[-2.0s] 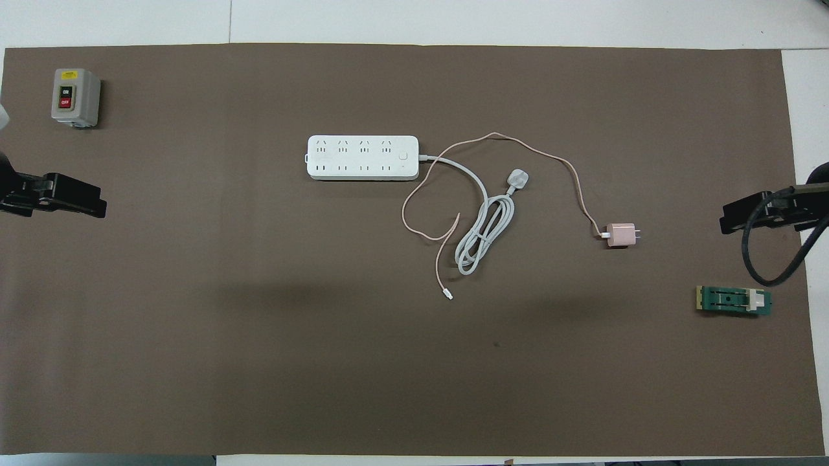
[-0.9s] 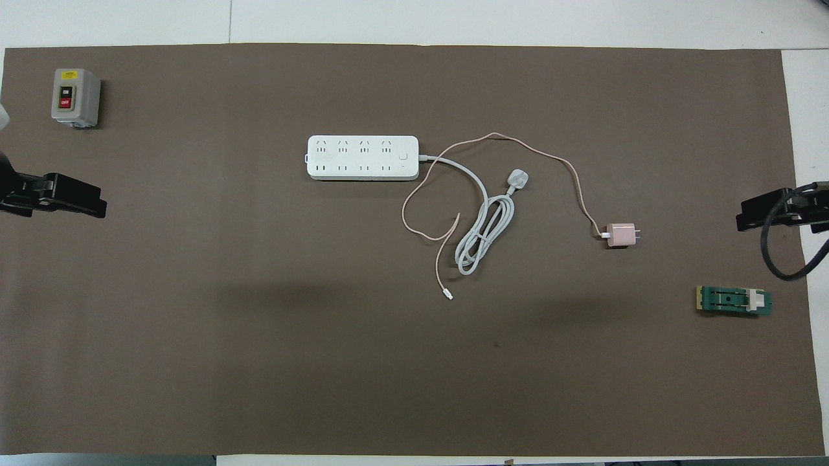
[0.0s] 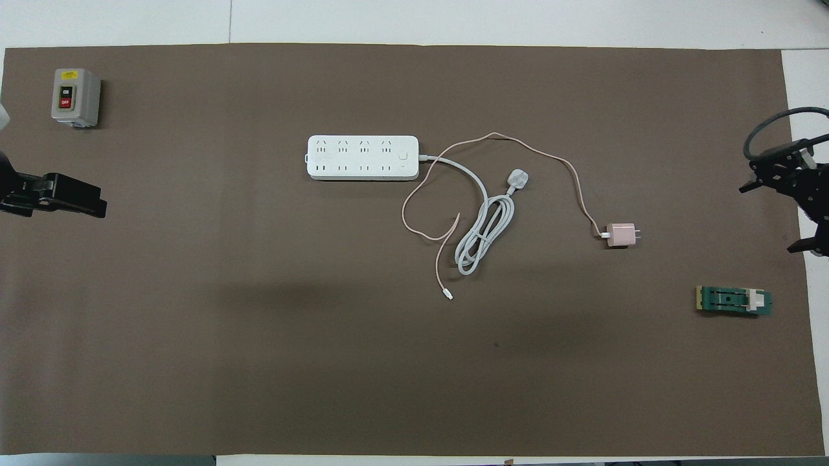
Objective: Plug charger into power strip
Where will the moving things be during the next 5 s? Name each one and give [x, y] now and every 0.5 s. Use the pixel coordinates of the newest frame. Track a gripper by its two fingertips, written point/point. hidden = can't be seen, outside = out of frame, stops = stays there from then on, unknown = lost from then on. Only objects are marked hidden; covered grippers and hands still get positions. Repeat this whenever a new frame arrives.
robot's left gripper: [98, 209]/[29, 209] [98, 209]/[29, 209] [98, 210]/[29, 209] [98, 210]/[29, 210] [98, 210]/[29, 210] [99, 212]/[29, 212] [93, 224]/[22, 224] [95, 226]/[24, 237] [117, 232]/[50, 263] [122, 227]/[58, 263] [121, 226]/[58, 262]
robot's right gripper: [793, 243]/[747, 190] [777, 251]/[752, 188] [746, 251]/[729, 185] [737, 238]/[731, 173] [705, 267]/[691, 209] [682, 271]/[665, 219] [667, 263]/[652, 216] [647, 260]/[636, 214] [640, 262]/[631, 217] [624, 263]/[616, 219] [624, 262]/[617, 220]

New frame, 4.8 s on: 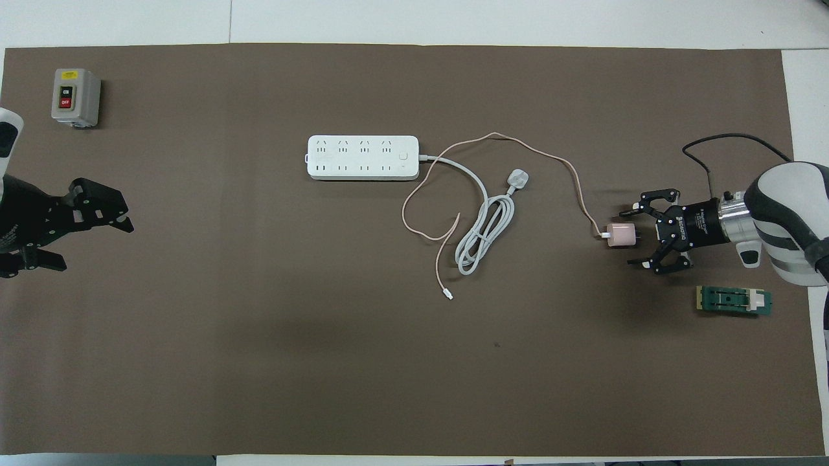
pink charger: [622, 234] [622, 234] [622, 234] [624, 227] [601, 176] [505, 171] [426, 169] [403, 172] [395, 177] stops
robot's left gripper: [125, 226]/[62, 262] [122, 228]/[59, 265] [183, 182]/[150, 232] [222, 157]/[203, 210] [255, 136]/[255, 183] [293, 131]/[304, 173] [322, 157]/[333, 183] [362, 183]/[369, 202] [366, 190]/[368, 205] [376, 183]/[376, 198] [376, 163]/[376, 179]
robot's right gripper: [624, 263]/[616, 220] [622, 262]/[616, 223] [620, 259]/[615, 228] [621, 243]/[617, 221] [601, 190]/[597, 163] [495, 186]/[491, 157] [424, 181]/[423, 151] [402, 190]/[399, 162] stops

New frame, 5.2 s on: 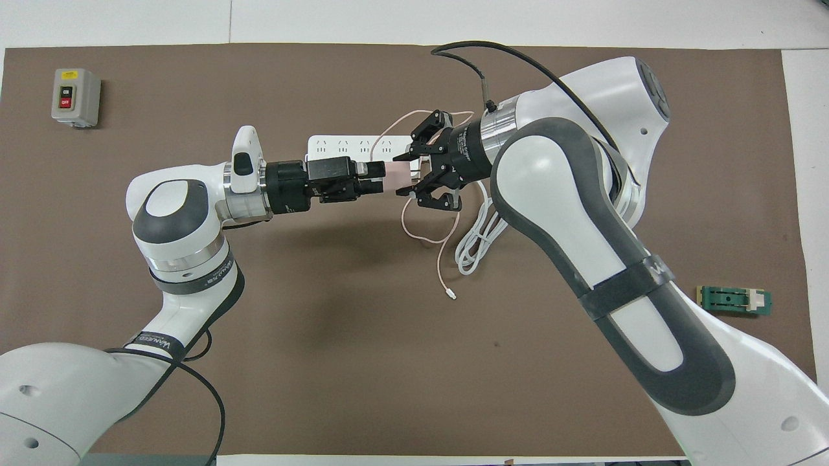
pink charger: [396, 176] [392, 177] [386, 177] [386, 177] [386, 177] [386, 176] [385, 174] [384, 175] [383, 178] [364, 181] [329, 183]
robot's left gripper: [383, 167]/[383, 182] [390, 165]/[390, 182] [390, 166]/[390, 182] [383, 168]/[385, 184] [383, 168]/[385, 185] [390, 171]/[391, 182] [387, 174]/[388, 176] [385, 177]/[385, 177] [385, 182]/[385, 182] [364, 186]/[363, 186] [326, 188]/[326, 188]
robot's right gripper: [400, 190]/[397, 162] [395, 192]/[392, 164] [390, 192]/[388, 164] [390, 192]/[388, 164] [390, 190]/[388, 162] [391, 190]/[388, 162] [389, 189]/[387, 161] [387, 190]/[386, 162] [390, 201]/[387, 148] [391, 202]/[388, 145] [414, 191]/[409, 131]

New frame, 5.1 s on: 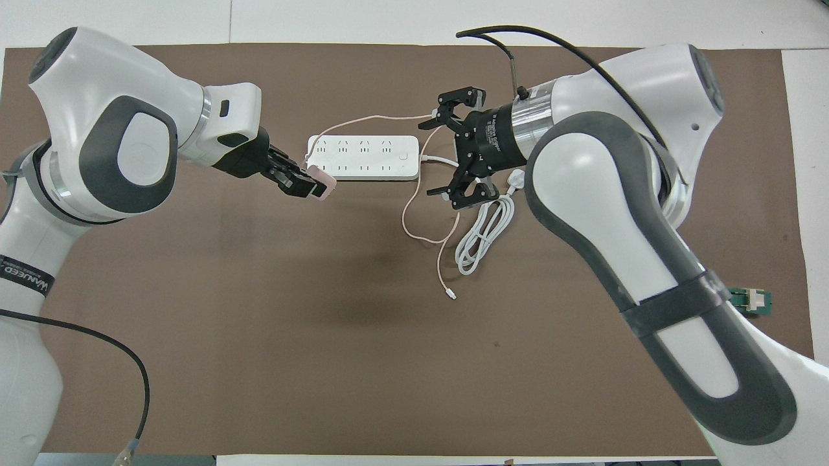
pink charger: [321, 183] [289, 145] [304, 145] [304, 150] [310, 152] [314, 157] [315, 160] stops
robot's left gripper: [318, 186]/[317, 185] [281, 145]/[280, 144] [301, 147]/[301, 145] [297, 143]/[297, 141] [308, 143]/[308, 142] [308, 150]/[308, 149] [310, 154]/[310, 153] [313, 156]/[313, 155] [313, 159]/[313, 158] stops
robot's right gripper: [429, 189]/[422, 128] [553, 187]/[529, 129] [695, 190]/[651, 150] [773, 189]/[709, 177] [785, 198]/[721, 200] [787, 203]/[724, 212] [789, 206]/[725, 217] stops

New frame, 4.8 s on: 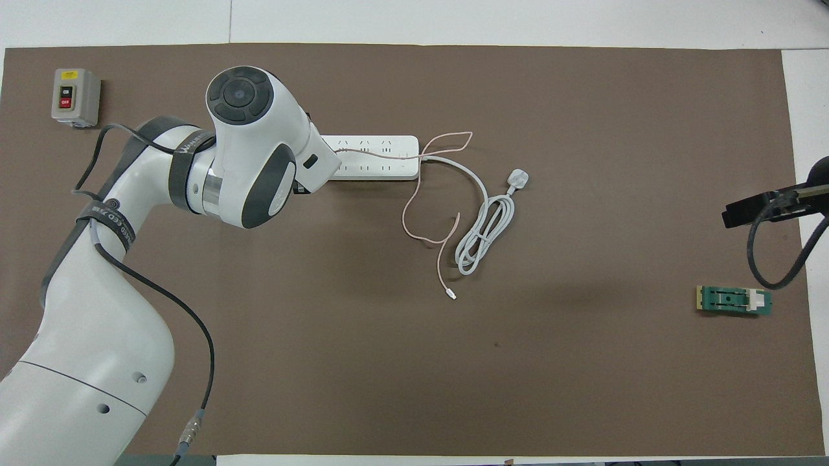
robot's left gripper: [314, 165]/[314, 164] [316, 165]/[316, 164] [316, 165]/[316, 164] [318, 165]/[318, 164] [319, 166]/[319, 165] [321, 168]/[321, 167] [321, 168]/[321, 167] [321, 169]/[321, 167] [320, 196]/[320, 153] [319, 193]/[317, 149] [295, 190]/[287, 141]

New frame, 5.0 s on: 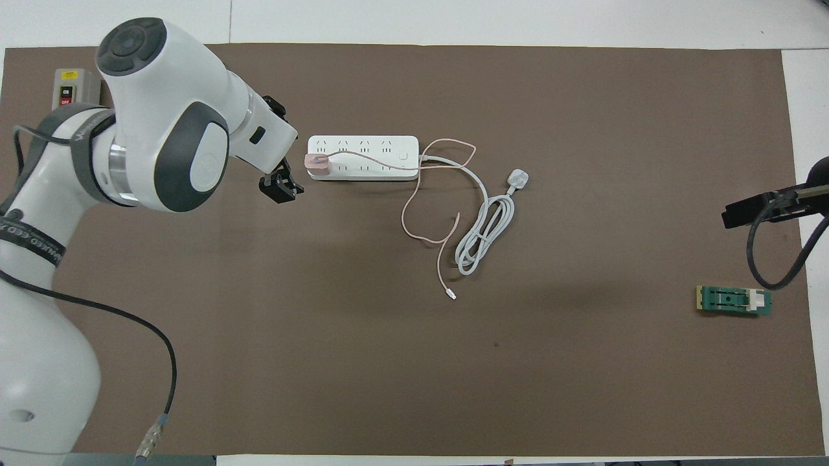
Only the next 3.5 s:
robot's left gripper: [298, 189]/[291, 140] [216, 217]/[182, 169] [138, 197]/[73, 205] [112, 209]/[45, 227] [87, 228]/[9, 242] [76, 228]/outside [90, 223]/[15, 232] [97, 222]/[25, 228]

